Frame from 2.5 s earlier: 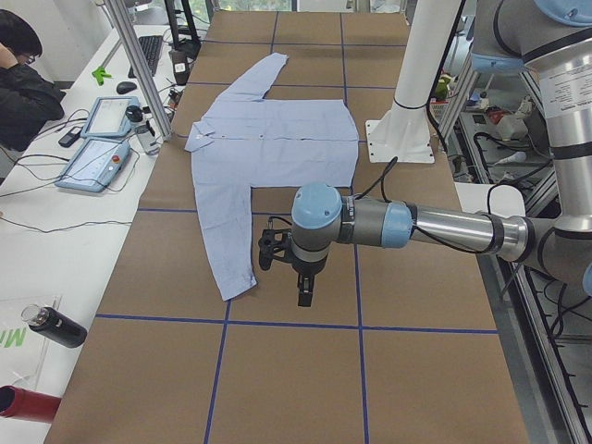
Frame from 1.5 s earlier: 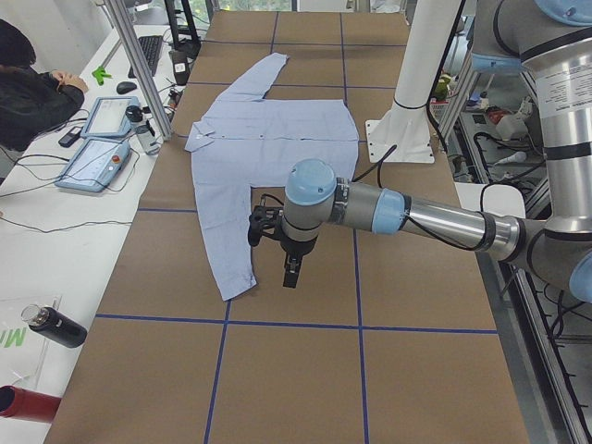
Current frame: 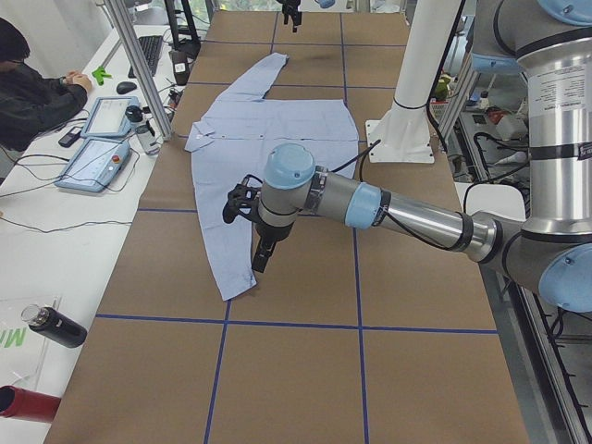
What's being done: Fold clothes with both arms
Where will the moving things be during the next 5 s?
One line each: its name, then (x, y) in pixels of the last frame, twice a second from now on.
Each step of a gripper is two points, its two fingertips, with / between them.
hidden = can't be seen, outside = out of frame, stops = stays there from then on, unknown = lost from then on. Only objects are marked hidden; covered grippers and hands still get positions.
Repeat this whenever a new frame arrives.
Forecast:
robot's right gripper: (295, 33)/(286, 26) (292, 49)/(282, 40) (289, 56)/(280, 48) (290, 60)/(281, 52) (290, 61)/(282, 54) (287, 60)/(284, 58) (282, 56)/(282, 56) (266, 51)/(266, 50) (256, 69)/(256, 69) (248, 92)/(248, 92) (246, 121)/(246, 119)

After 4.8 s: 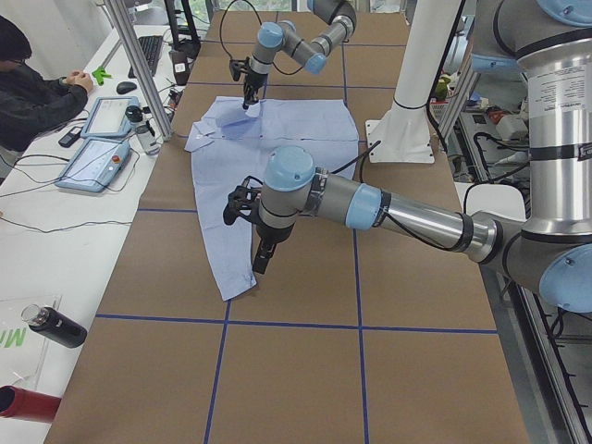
robot's right gripper: (245, 110)/(245, 109) (246, 136)/(246, 126) (241, 136)/(243, 122) (237, 129)/(238, 120) (242, 135)/(242, 126) (242, 138)/(243, 131) (243, 141)/(243, 135) (244, 142)/(244, 136) (243, 140)/(243, 139) (240, 139)/(240, 139) (237, 143)/(237, 143)

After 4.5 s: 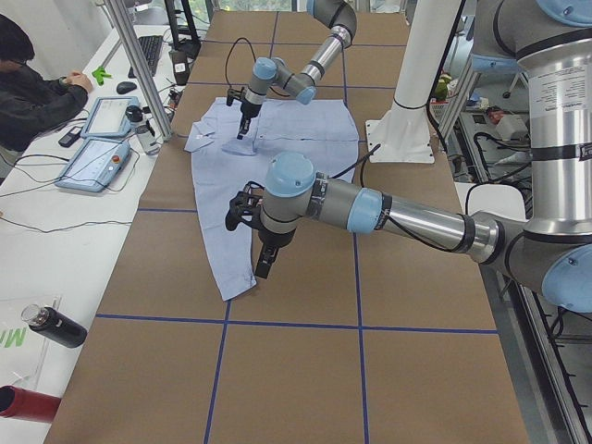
robot's left gripper: (263, 273)/(275, 243) (263, 273)/(275, 243) (263, 273)/(275, 243) (251, 259)/(267, 231) (230, 260)/(248, 234) (214, 283)/(231, 256) (221, 300)/(232, 270) (231, 298)/(237, 269) (238, 295)/(242, 267) (243, 296)/(247, 269) (245, 295)/(249, 272)
robot's right gripper: (240, 139)/(240, 139) (236, 143)/(236, 143) (233, 152)/(235, 148) (228, 145)/(233, 133) (219, 109)/(223, 95) (230, 68)/(231, 56) (249, 34)/(247, 25) (266, 17)/(264, 9) stops

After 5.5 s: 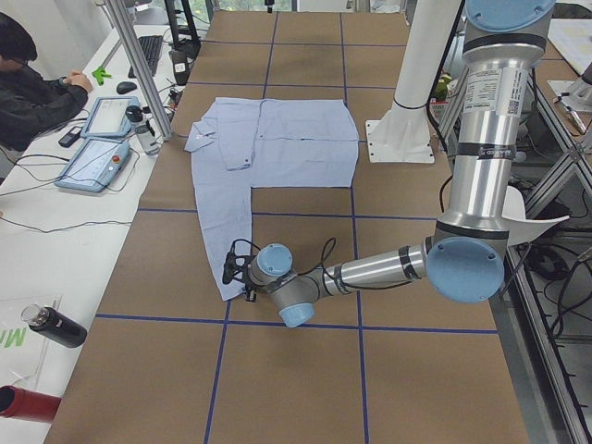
light blue shirt: (260, 166) (260, 166) (262, 162) (264, 157) (267, 152) (270, 147) (272, 144) stops
robot's left gripper: (246, 290)/(248, 278) (249, 281)/(249, 281) (250, 256)/(250, 256) (241, 210)/(241, 210) (235, 160)/(235, 160) (241, 122)/(241, 122) (238, 98)/(239, 98) (246, 98)/(246, 98) (254, 97)/(254, 95) (261, 95)/(258, 79) (265, 98)/(262, 81)

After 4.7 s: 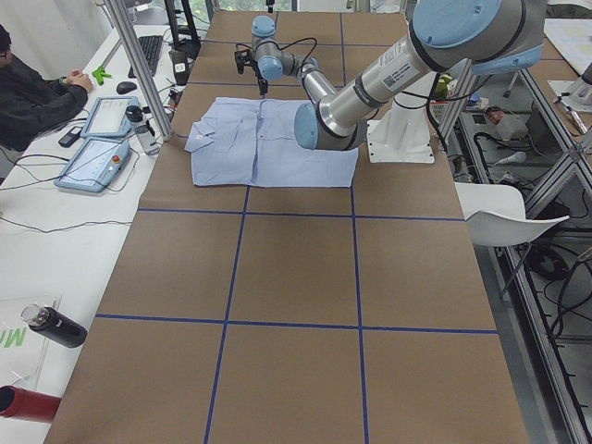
robot's left gripper: (262, 95)/(259, 78) (269, 101)/(267, 84) (297, 121)/(297, 102) (320, 144)/(321, 124) (339, 172)/(338, 152) (345, 183)/(344, 165) (345, 185)/(344, 173) (344, 186)/(343, 175) stops
robot's right gripper: (271, 14)/(268, 7) (279, 31)/(279, 24) (299, 60)/(299, 52) (323, 80)/(323, 71) (332, 82)/(332, 74) stops

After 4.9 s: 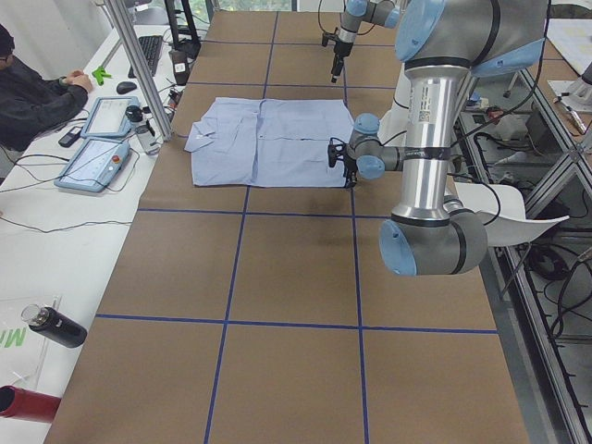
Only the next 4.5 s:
robot's left gripper: (347, 187)/(346, 177) (347, 188)/(346, 178) (346, 187)/(346, 179) (347, 185)/(346, 179) (347, 182)/(347, 181) (347, 178)/(347, 177) (348, 172)/(348, 172) stops
robot's right gripper: (333, 83)/(333, 75) (333, 83)/(333, 75) (333, 83)/(333, 75) (333, 83)/(333, 75) (334, 83)/(333, 75) (335, 87)/(335, 79) (337, 94)/(337, 87) (341, 101)/(341, 94) stops

